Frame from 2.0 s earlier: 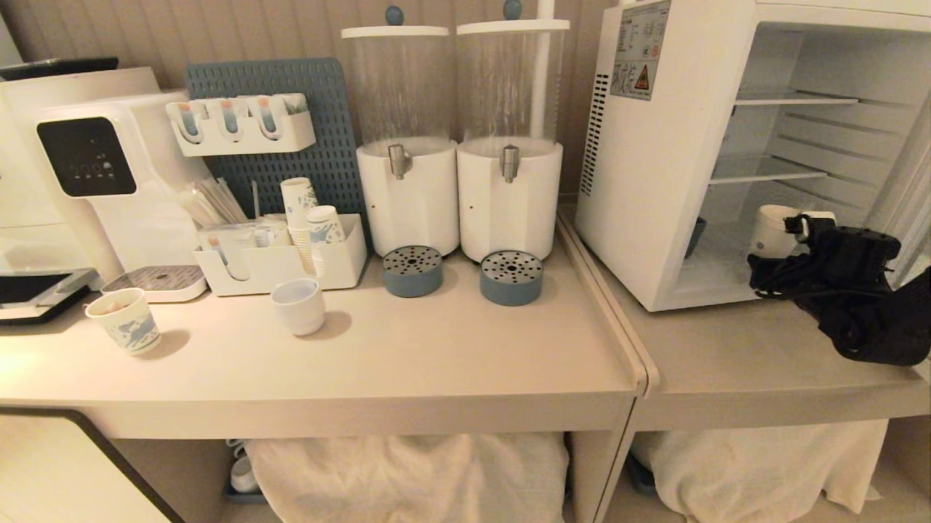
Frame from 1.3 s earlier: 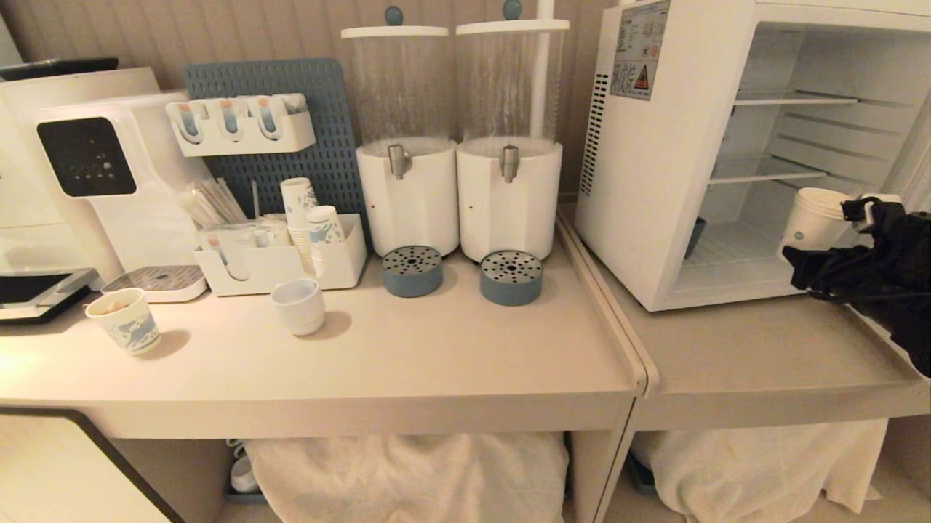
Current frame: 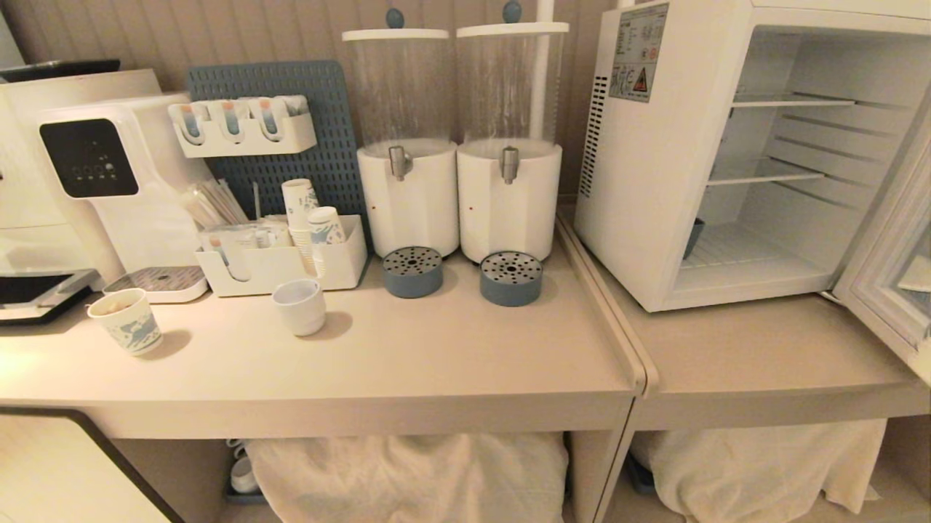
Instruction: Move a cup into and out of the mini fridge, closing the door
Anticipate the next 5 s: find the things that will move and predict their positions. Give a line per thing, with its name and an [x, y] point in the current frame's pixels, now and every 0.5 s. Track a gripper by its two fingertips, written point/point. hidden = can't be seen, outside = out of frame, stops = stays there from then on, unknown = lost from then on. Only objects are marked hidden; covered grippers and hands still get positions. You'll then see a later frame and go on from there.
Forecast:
mini fridge door with glass window: [905, 254] [905, 254] [905, 254] [905, 254] [901, 245] [893, 224] [889, 211] [904, 243] [918, 249] [924, 255] [925, 256]

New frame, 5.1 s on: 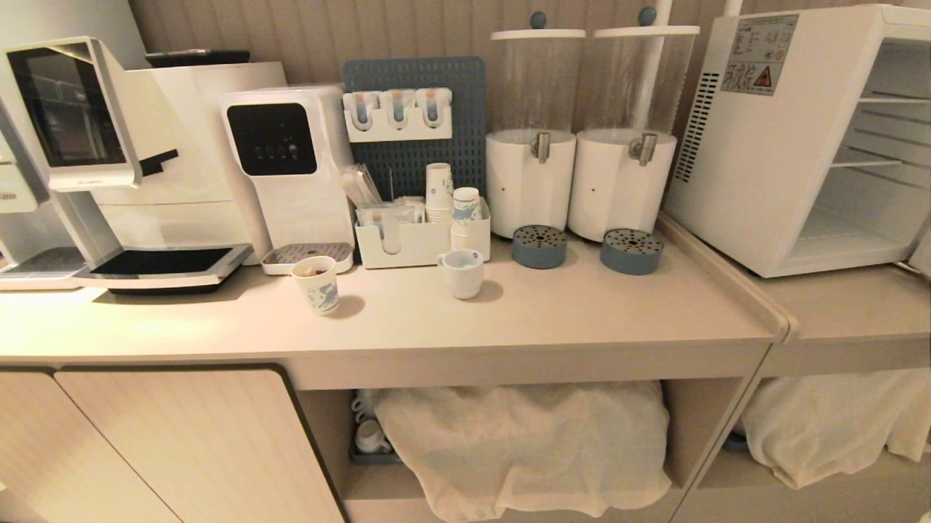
white paper cup: hidden hidden hidden [858, 128] [782, 168] [686, 220] [645, 247] [618, 265] stops
robot's right gripper: outside outside outside [925, 188]/outside [728, 221]/[756, 217] [662, 263]/[684, 259] [619, 278]/[643, 270] [613, 299]/[636, 292] [619, 310]/[637, 305] [623, 313]/[635, 310] [621, 322]/[653, 314]

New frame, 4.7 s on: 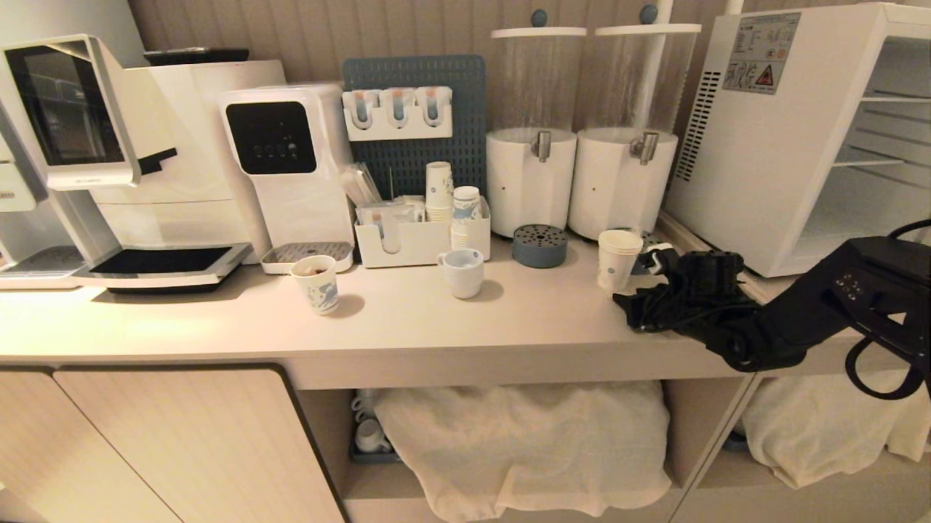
white paper cup: [617, 260] [617, 260] [617, 260] [617, 260] [617, 260] [617, 260] [616, 260] [615, 261] [574, 261] [523, 262] [471, 264]
mini fridge door with glass window: hidden hidden hidden [925, 256] [925, 256] [925, 256] [925, 256] [925, 256] [916, 251] [903, 235] [884, 217]
robot's right gripper: [620, 317]/[642, 310] [630, 315]/[670, 306] [702, 301]/[732, 294] [855, 305]/[857, 304] outside outside outside outside stops

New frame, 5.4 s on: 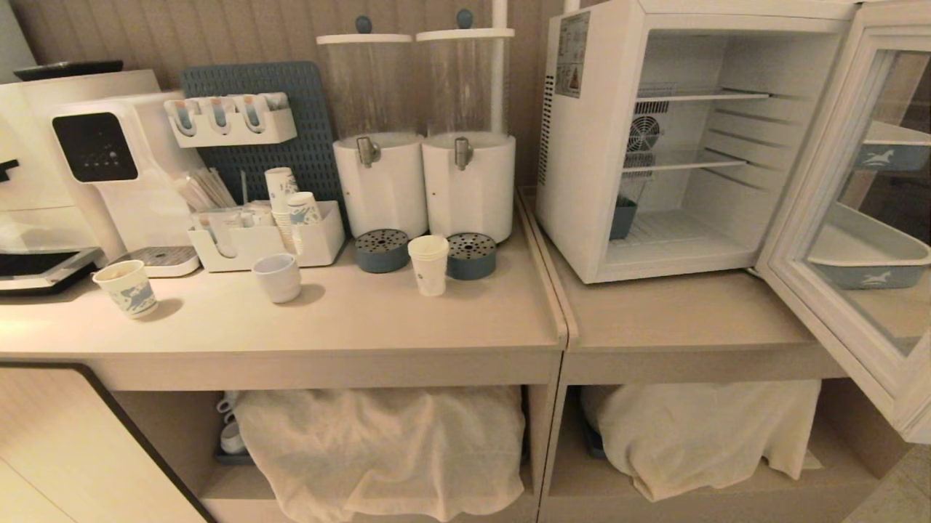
white paper cup: [429, 266] [378, 266] [327, 268] [281, 269] [268, 269] stops
mini fridge door with glass window: [866, 202] [834, 209] [799, 213] [754, 214] [736, 214] stops
robot's right gripper: outside outside outside outside outside outside outside outside outside outside [875, 275]/[875, 275]

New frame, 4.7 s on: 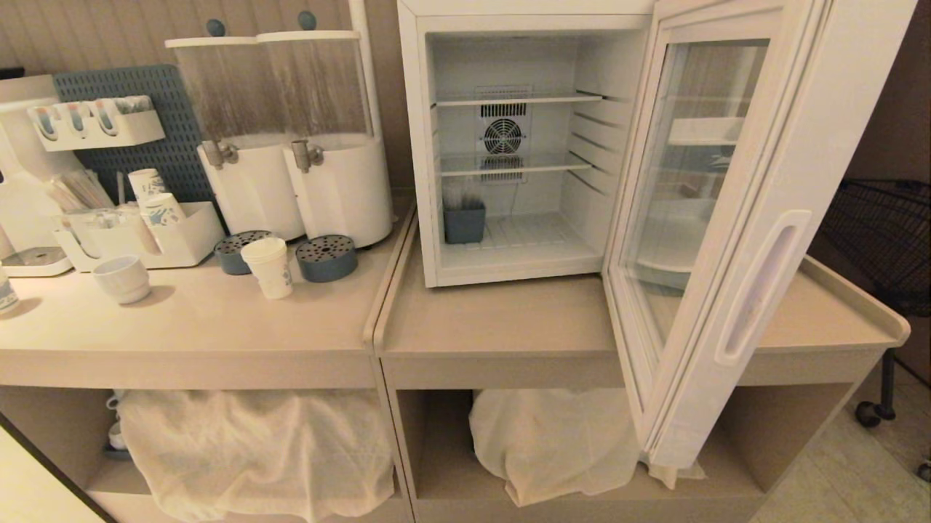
mini fridge door with glass window: [736, 214] [736, 214] [731, 213] [692, 207] [629, 196] [572, 177] [545, 156] [541, 149] stops
robot's right gripper: outside [827, 277]/[827, 277] [766, 277]/[766, 277] [698, 255]/[699, 255] [646, 230]/[647, 230] [591, 213]/[592, 213] [551, 205]/[552, 205] [534, 195]/[536, 195] [542, 201]/[544, 201] [561, 206]/[562, 206] [684, 202]/[685, 202]

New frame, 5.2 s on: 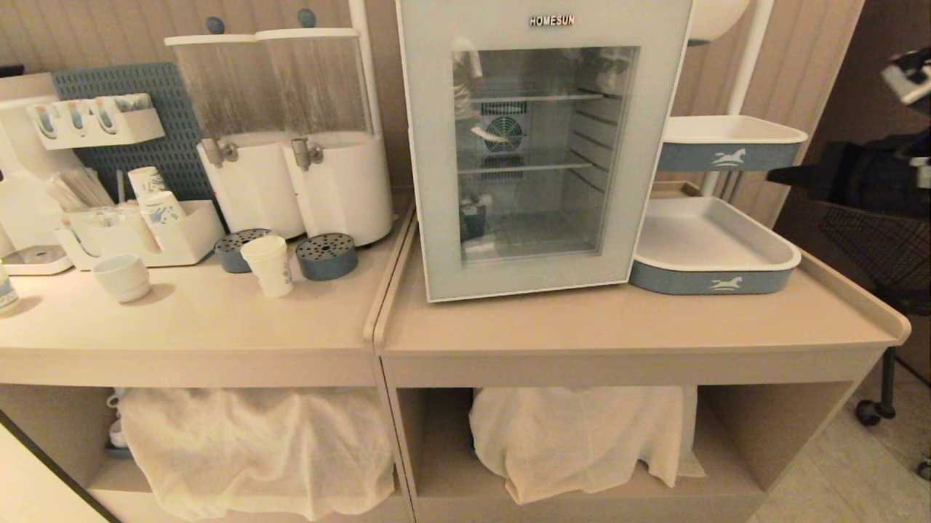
white paper cup: [268, 269] [268, 269] [268, 269] [268, 269] [268, 269] [268, 269] [268, 269] [268, 269] [268, 269] [292, 268] [316, 267]
mini fridge door with glass window: [540, 148] [540, 148] [540, 148] [540, 148] [540, 148] [540, 148] [540, 148] [540, 148] [540, 148] [567, 149] [594, 150]
robot's right gripper: [766, 193]/[768, 193] outside outside outside outside outside outside outside stops

